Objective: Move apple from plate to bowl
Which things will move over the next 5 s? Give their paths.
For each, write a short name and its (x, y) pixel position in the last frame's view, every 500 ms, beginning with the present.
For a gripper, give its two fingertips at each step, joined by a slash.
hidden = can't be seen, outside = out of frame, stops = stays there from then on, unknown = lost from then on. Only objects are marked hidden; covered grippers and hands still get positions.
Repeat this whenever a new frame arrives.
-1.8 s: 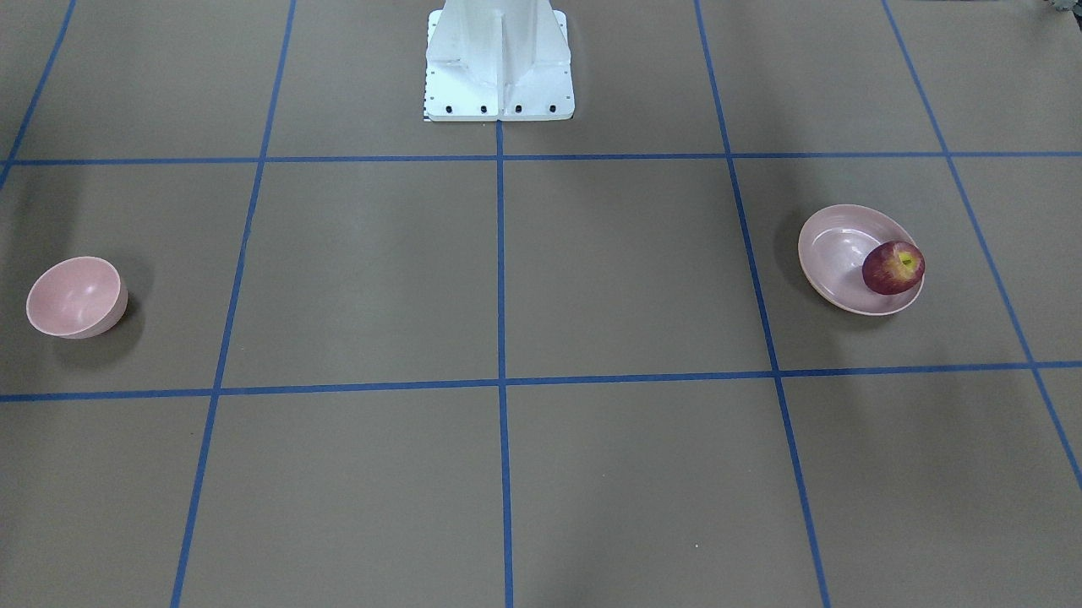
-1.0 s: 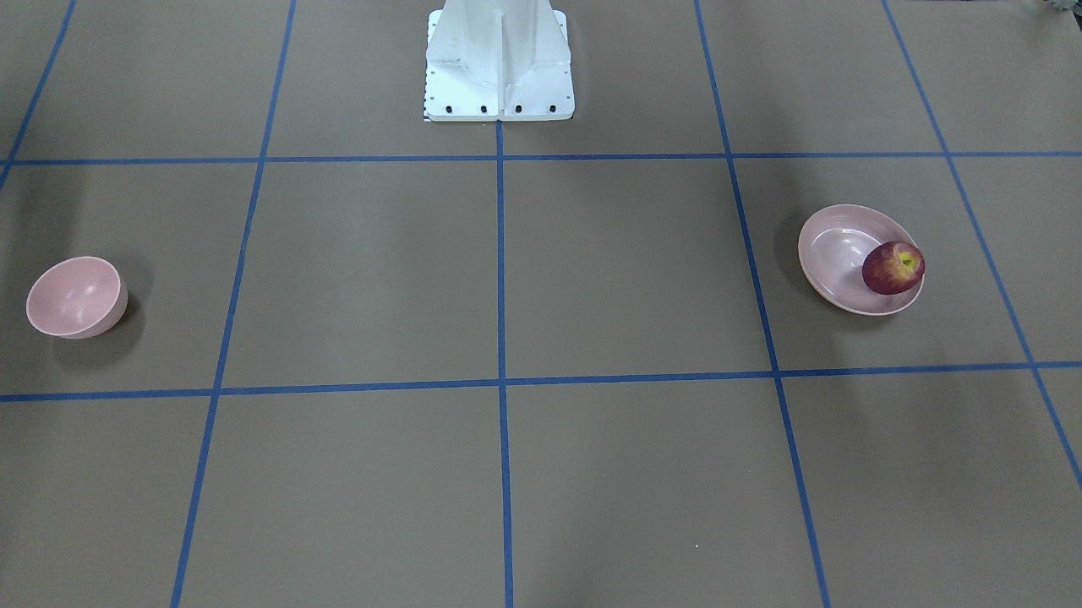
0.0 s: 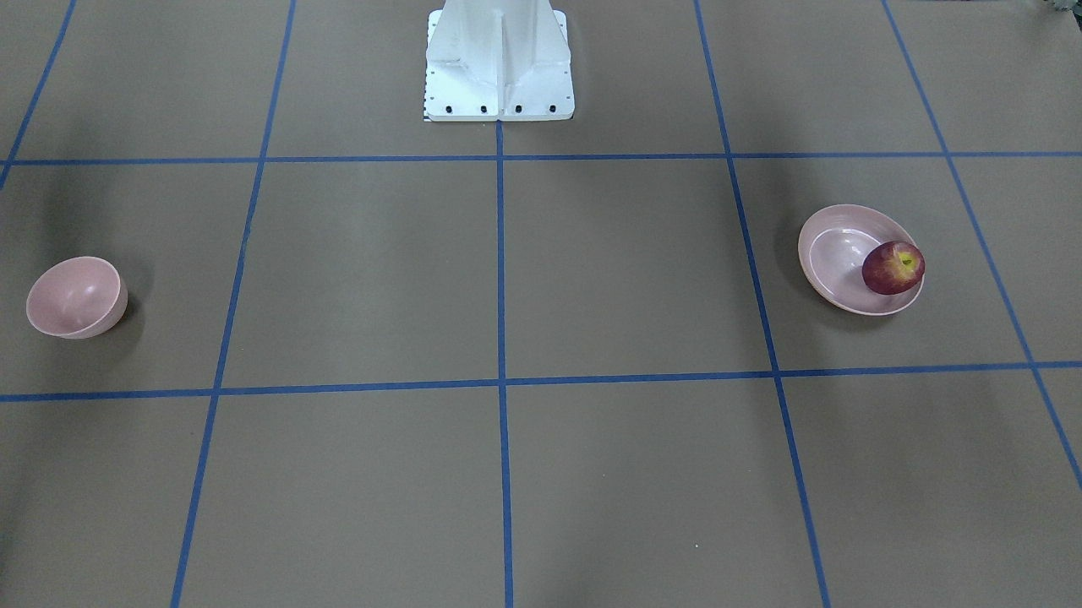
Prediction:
small pink bowl: (76, 297) (76, 297) (76, 297) (77, 297) (79, 297) (91, 300) (110, 304) (192, 305) (279, 307) (326, 303) (357, 296)
robot's left gripper: outside outside outside outside outside outside outside/(1070, 264) (1055, 283)/(997, 279) (985, 283)/(929, 282) (945, 278)/(890, 277) (940, 277)/(884, 276)
robot's right gripper: outside (7, 272)/outside (22, 296)/outside (59, 290)/(2, 316) (89, 285)/(37, 310) (79, 295)/(60, 304) (86, 314)/(84, 314) (140, 330)/(138, 330) (244, 314)/(241, 314) (329, 299)/(327, 299) (353, 293)/(351, 293)

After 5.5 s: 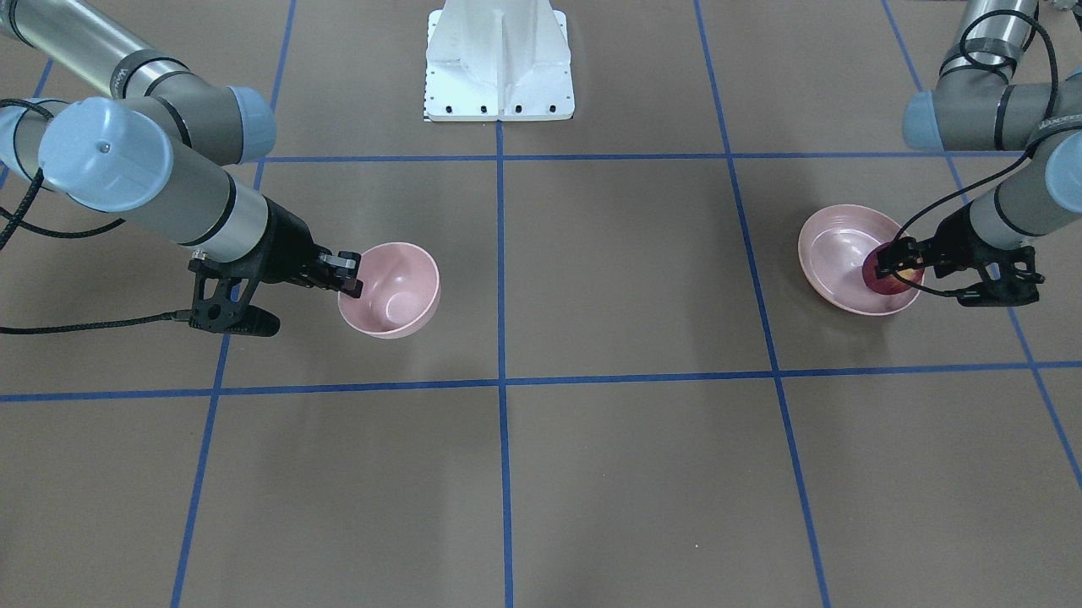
small pink bowl: (389, 289) (403, 286) (421, 286) (444, 294) (468, 302) (483, 317) (491, 331) (500, 338) stops
red apple: (893, 267) (893, 267) (888, 260) (875, 238) (863, 217) (854, 209) (848, 213) (842, 216) (812, 225) (711, 254) (626, 278)
robot's left gripper: (935, 274)/(880, 274) (928, 272)/(873, 272) (913, 270)/(865, 269) (907, 243)/(862, 240) (889, 211)/(842, 208) (878, 209)/(829, 207) (872, 211)/(823, 211) (868, 214)/(818, 214) (848, 220)/(797, 222) (743, 247)/(688, 253) (637, 273)/(582, 282)
robot's right gripper: (360, 290)/(357, 290) (378, 285)/(376, 285) (385, 285)/(383, 285) (389, 284)/(386, 284) (423, 294)/(420, 294) (450, 322)/(447, 322) (462, 336)/(460, 336) (472, 339)/(469, 339) (492, 333)/(461, 333) (454, 321)/(393, 326) (294, 350)/(224, 366)

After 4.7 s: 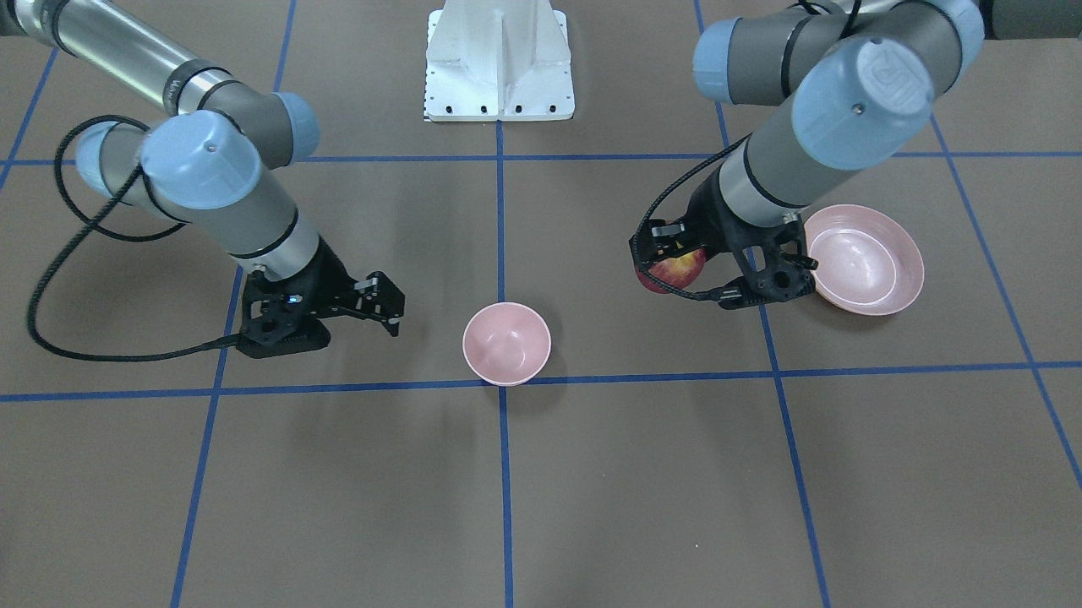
red apple: (671, 265) (596, 287) (537, 308) (509, 331) (500, 341) stops
robot's left gripper: (699, 255)/(644, 263) (602, 281)/(546, 290) (542, 309)/(488, 320) (527, 321)/(475, 333) (527, 332)/(477, 343) (534, 330)/(475, 342) (553, 334)/(490, 347) (724, 317)/(655, 319) (1009, 292)/(929, 286) outside outside
robot's right gripper: (397, 330)/(334, 340) (234, 354)/(161, 371) (127, 348)/(51, 358) (73, 357)/outside (38, 358)/outside (17, 354)/outside outside outside outside outside outside

